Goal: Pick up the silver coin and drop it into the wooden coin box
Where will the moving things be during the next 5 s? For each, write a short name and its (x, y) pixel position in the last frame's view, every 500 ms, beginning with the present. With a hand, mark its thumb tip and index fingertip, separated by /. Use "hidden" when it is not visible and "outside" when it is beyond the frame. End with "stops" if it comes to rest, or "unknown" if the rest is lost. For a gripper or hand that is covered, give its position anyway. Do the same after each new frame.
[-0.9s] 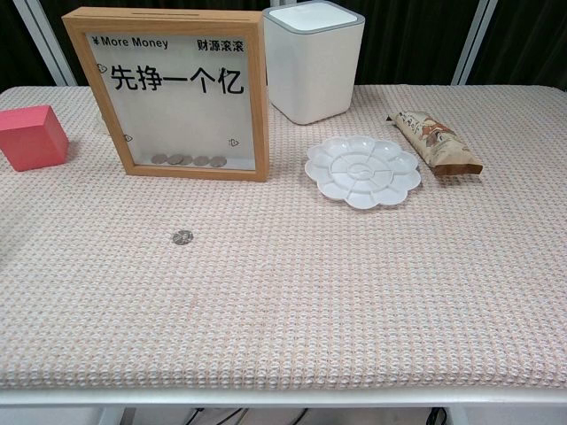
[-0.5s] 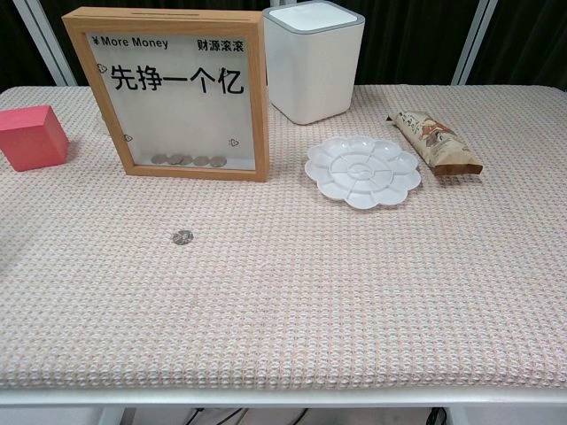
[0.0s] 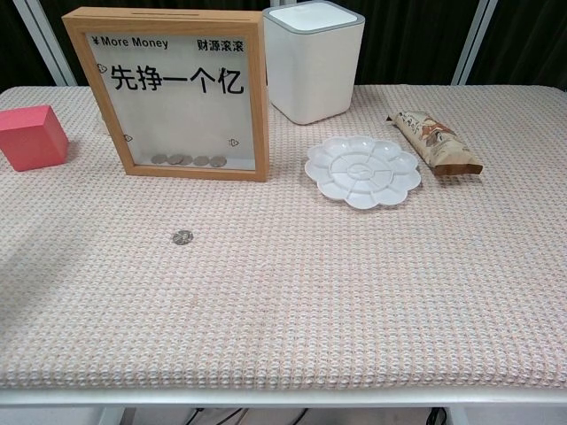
five-fingered robot hand: outside (61, 267)/(104, 191) (130, 259)/(152, 215) (153, 258)/(171, 220) (168, 255)/(183, 224) (172, 252)/(185, 230) (173, 247)/(185, 233) (176, 240)/(186, 231) (181, 240)/(185, 228) (186, 241)/(185, 228) (188, 237)/(185, 227)

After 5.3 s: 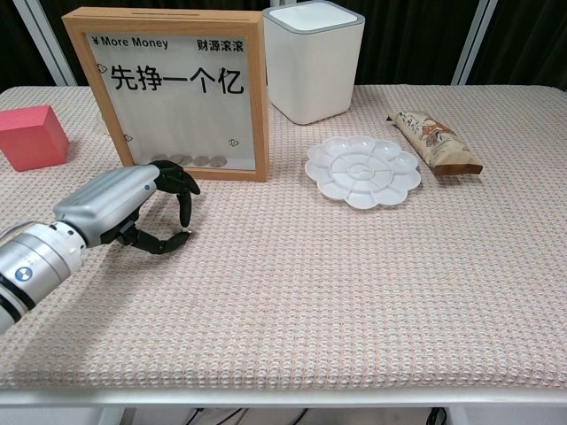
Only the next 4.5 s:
silver coin: (184, 231) (184, 231) (170, 229) (128, 223) hidden hidden hidden (160, 6) (161, 11) (182, 101)
five-fingered robot hand: (188, 234)/(184, 226) (188, 234)/(182, 229) (175, 232)/(167, 227) (134, 228)/(124, 220) outside outside outside (165, 10)/(159, 2) (164, 11)/(160, 4) outside

